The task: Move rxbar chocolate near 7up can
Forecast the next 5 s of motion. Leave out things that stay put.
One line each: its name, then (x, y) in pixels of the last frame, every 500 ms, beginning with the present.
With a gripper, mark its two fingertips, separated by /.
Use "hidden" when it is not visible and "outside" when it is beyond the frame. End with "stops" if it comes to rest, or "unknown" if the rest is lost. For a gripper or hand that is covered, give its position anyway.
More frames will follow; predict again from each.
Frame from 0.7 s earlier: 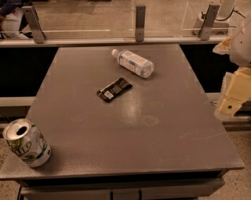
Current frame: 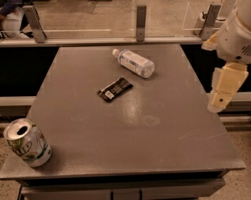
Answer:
black rxbar chocolate bar: (115, 89) (115, 89) (115, 89) (115, 89) (115, 89) (115, 89) (115, 89) (115, 90) (116, 89) (116, 87) (115, 83)
robot gripper: (213, 110)/(203, 48) (192, 90)/(172, 34) (170, 78)/(141, 31) (150, 75)/(115, 38) (142, 81)/(108, 50) (139, 88)/(107, 60) (138, 94)/(109, 71) (134, 93)/(116, 79) (133, 91)/(120, 80) (133, 88)/(121, 77) (134, 84)/(120, 71)

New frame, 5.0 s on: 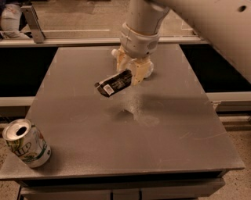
black rxbar chocolate bar: (115, 83) (104, 86) (94, 89) (82, 95) (67, 104) (57, 112) (58, 118) (59, 124) (59, 127) (61, 129) (62, 130)
robot gripper: (134, 84)/(120, 71) (125, 86)/(110, 73) (116, 88)/(100, 75) (104, 91)/(87, 79) (88, 99)/(70, 89) (78, 106)/(59, 98) (77, 112)/(58, 104) (77, 118)/(58, 110) (77, 121)/(58, 113) (78, 122)/(59, 115) (80, 123)/(58, 116)

